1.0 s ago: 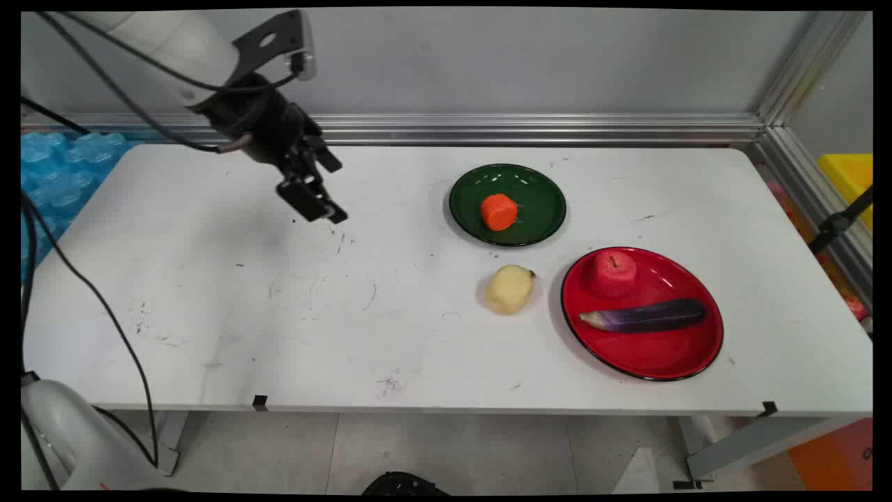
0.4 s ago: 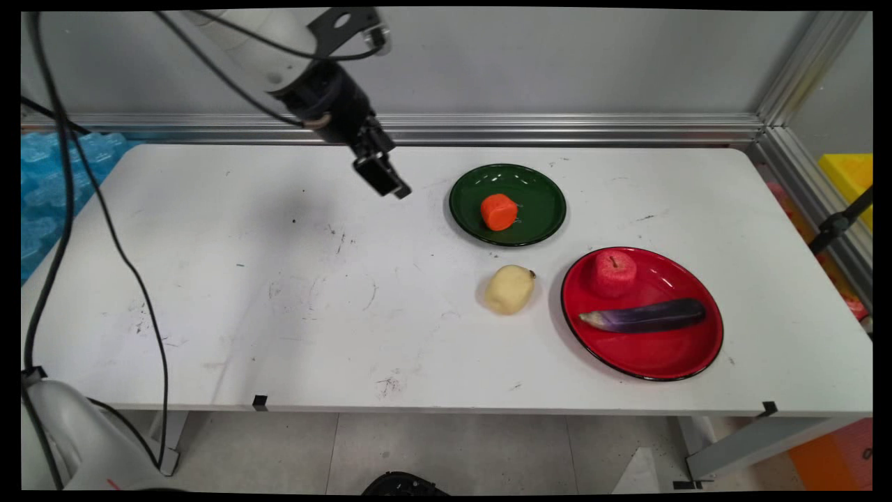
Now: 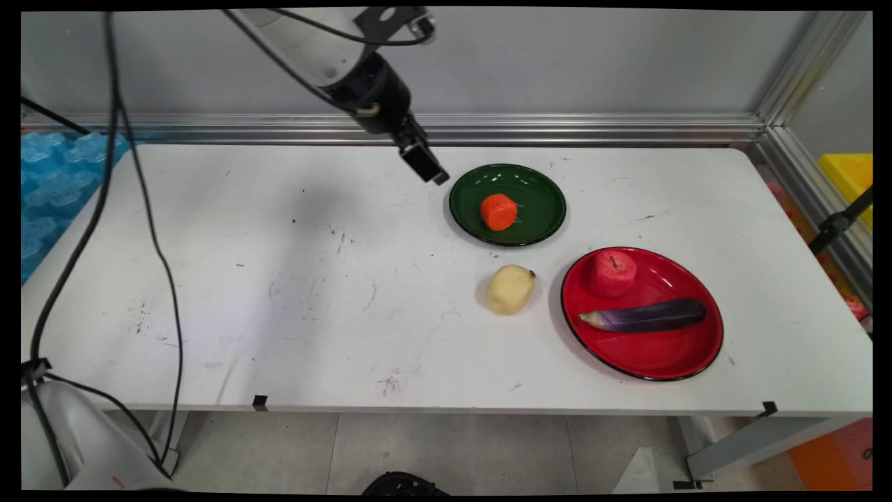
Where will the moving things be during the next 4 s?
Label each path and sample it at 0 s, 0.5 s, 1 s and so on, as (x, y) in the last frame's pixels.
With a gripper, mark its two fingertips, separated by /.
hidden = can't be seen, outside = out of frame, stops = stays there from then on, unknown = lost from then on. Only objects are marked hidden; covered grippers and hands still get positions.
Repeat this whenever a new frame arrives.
orange carrot chunk: (499, 212) (499, 212) (499, 212) (499, 212) (499, 211) (499, 203) (491, 191) (454, 195) (430, 217)
black robot gripper: (443, 180)/(425, 144) (475, 181)/(460, 150) (489, 192)/(478, 166) (498, 207)/(490, 184) (503, 214)/(496, 194) (505, 206)/(498, 188) (496, 195)/(490, 175) (457, 202)/(456, 178) (434, 224)/(434, 199)

